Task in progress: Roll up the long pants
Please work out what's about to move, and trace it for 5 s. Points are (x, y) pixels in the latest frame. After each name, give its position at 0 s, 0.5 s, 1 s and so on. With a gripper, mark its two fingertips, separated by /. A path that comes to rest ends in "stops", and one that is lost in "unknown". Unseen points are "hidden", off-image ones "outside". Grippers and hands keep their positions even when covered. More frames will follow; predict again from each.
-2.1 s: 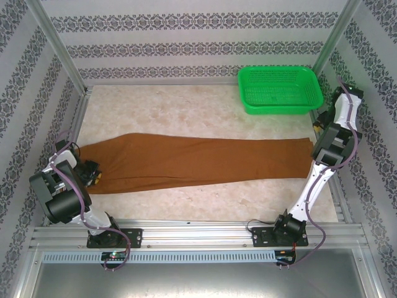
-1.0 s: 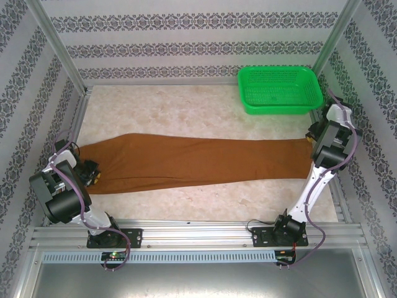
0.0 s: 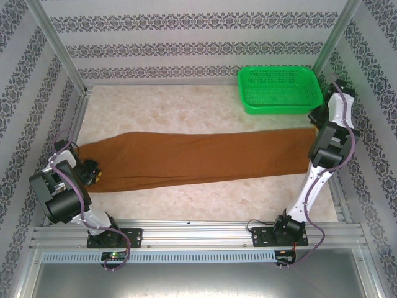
brown long pants: (189, 158) (187, 160) (188, 160) (188, 161) (189, 161) (190, 162) (176, 162) (162, 162) (153, 162) (154, 162) (158, 161)
robot's left gripper: (98, 178)/(99, 176) (99, 176)/(100, 174) (100, 170)/(101, 168) (101, 166)/(102, 164) (107, 158)/(108, 156) (109, 156)/(111, 155) (107, 147)/(109, 145) (114, 157)/(116, 155) (128, 155)/(135, 148) (139, 159)/(147, 156) (147, 157)/(149, 156)
robot's right gripper: (317, 129)/(318, 130) (309, 138)/(318, 147) (298, 153)/(311, 166) (306, 156)/(318, 170) (308, 163)/(319, 178) (314, 166)/(314, 167) (250, 126)/(250, 126) (150, 146)/(159, 145) (192, 141)/(212, 144) (201, 144)/(220, 149) (199, 147)/(218, 151)

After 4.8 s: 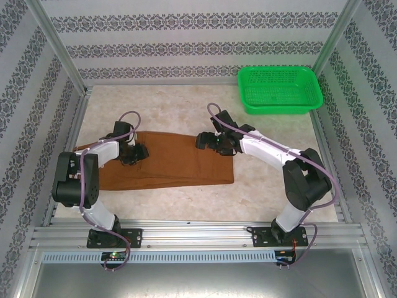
brown long pants: (154, 161) (161, 160) (165, 160) (169, 160) (161, 159) (149, 160) (143, 163) (143, 163) (153, 162) (164, 160) (176, 158)
robot's left gripper: (141, 159)/(147, 156) (150, 157)/(156, 154) (158, 158)/(162, 156) (162, 156)/(162, 156) (125, 139)/(126, 139) (96, 158)/(96, 157) (79, 166)/(79, 166) (73, 164)/(78, 157) (81, 164)/(86, 158) (93, 161)/(98, 154) (119, 159)/(127, 153)
robot's right gripper: (200, 144)/(219, 149) (199, 151)/(217, 155) (197, 152)/(215, 157) (197, 151)/(215, 156) (218, 133)/(235, 141) (217, 137)/(234, 145) (217, 139)/(234, 147) (206, 144)/(222, 150) (187, 149)/(199, 152) (225, 151)/(225, 151) (232, 150)/(241, 155)

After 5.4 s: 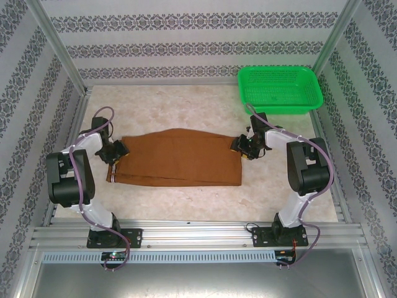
brown long pants: (176, 158) (175, 157) (173, 155) (171, 154) (172, 156) (174, 155) (180, 152) (195, 145) stops
robot's left gripper: (118, 160)/(126, 155) (131, 156)/(134, 153) (128, 145)/(128, 145) (116, 136)/(116, 136) (101, 151)/(109, 145) (119, 160)/(125, 156) (136, 145)/(139, 144) (179, 111)/(182, 111) (177, 107)/(191, 104) (164, 86)/(183, 85) (170, 131)/(186, 125)
robot's right gripper: (232, 150)/(240, 155) (232, 150)/(240, 155) (232, 150)/(240, 155) (231, 148)/(241, 155) (231, 148)/(241, 155) (229, 147)/(239, 154) (233, 157)/(233, 157) (223, 184)/(224, 184) (197, 188)/(216, 185) (223, 155)/(246, 154) (220, 154)/(242, 155)

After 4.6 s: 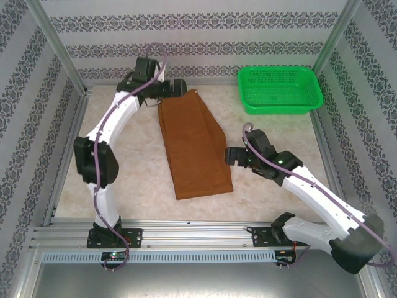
brown long pants: (195, 147) (195, 147) (195, 147) (195, 147) (194, 145) (192, 143) (192, 143) (192, 143) (192, 143) (196, 141) (202, 142)
robot's left gripper: (165, 91)/(184, 89) (170, 130)/(188, 126) (152, 149)/(174, 156) (169, 128)/(187, 132) (174, 126)/(190, 130) (167, 129)/(186, 133) (171, 166)/(189, 183) (173, 181)/(183, 202) (175, 178)/(182, 198) (185, 188)/(185, 189) (206, 190)/(207, 191)
robot's right gripper: (229, 154)/(252, 156) (219, 155)/(241, 155) (230, 158)/(230, 158) (222, 167)/(222, 167) (211, 176)/(212, 176) (209, 169)/(228, 168) (227, 162)/(246, 164) (225, 165)/(244, 168) (227, 163)/(246, 167) (228, 165)/(246, 168) (242, 159)/(259, 165)

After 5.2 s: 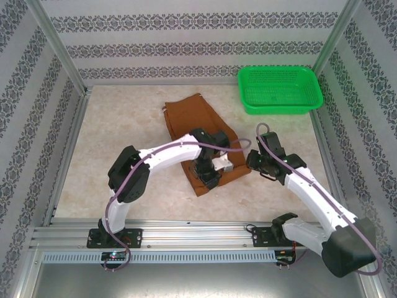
robot's left gripper: (210, 187)/(212, 189) (212, 182)/(213, 183) (201, 174)/(201, 174) (194, 173)/(197, 173) (191, 178)/(193, 184) (198, 181)/(201, 191) (197, 179)/(200, 189) (197, 176)/(199, 179) (198, 171)/(198, 171) (211, 183)/(211, 183) (207, 173)/(207, 173)
robot's right gripper: (250, 160)/(254, 161) (251, 163)/(251, 163) (241, 167)/(241, 167) (227, 168)/(228, 168) (227, 170)/(227, 170) (227, 170)/(227, 170) (226, 169)/(227, 170) (227, 167)/(227, 167) (232, 161)/(239, 164) (245, 154)/(253, 157) (247, 152)/(255, 156)

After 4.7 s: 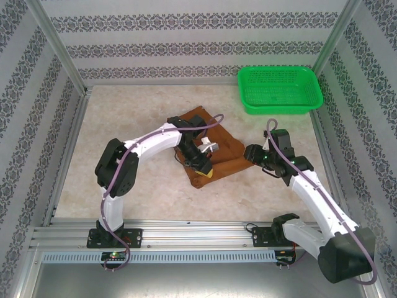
brown long pants: (208, 147) (204, 147) (202, 146) (201, 144) (200, 143) (201, 142) (201, 141) (202, 140) stops
robot's left gripper: (209, 176)/(209, 176) (201, 170)/(201, 170) (198, 169)/(198, 169) (192, 160)/(198, 165) (193, 168)/(198, 180) (194, 166)/(198, 179) (194, 158)/(198, 179) (198, 165)/(201, 187) (192, 161)/(199, 181) (194, 161)/(199, 176) (199, 167)/(199, 168)
robot's right gripper: (247, 152)/(255, 156) (246, 154)/(248, 155) (221, 151)/(222, 151) (219, 156)/(220, 156) (218, 156)/(219, 156) (218, 155)/(219, 155) (217, 155)/(218, 155) (217, 155)/(218, 155) (217, 155)/(218, 155) (219, 148)/(220, 148) (222, 146)/(222, 146)

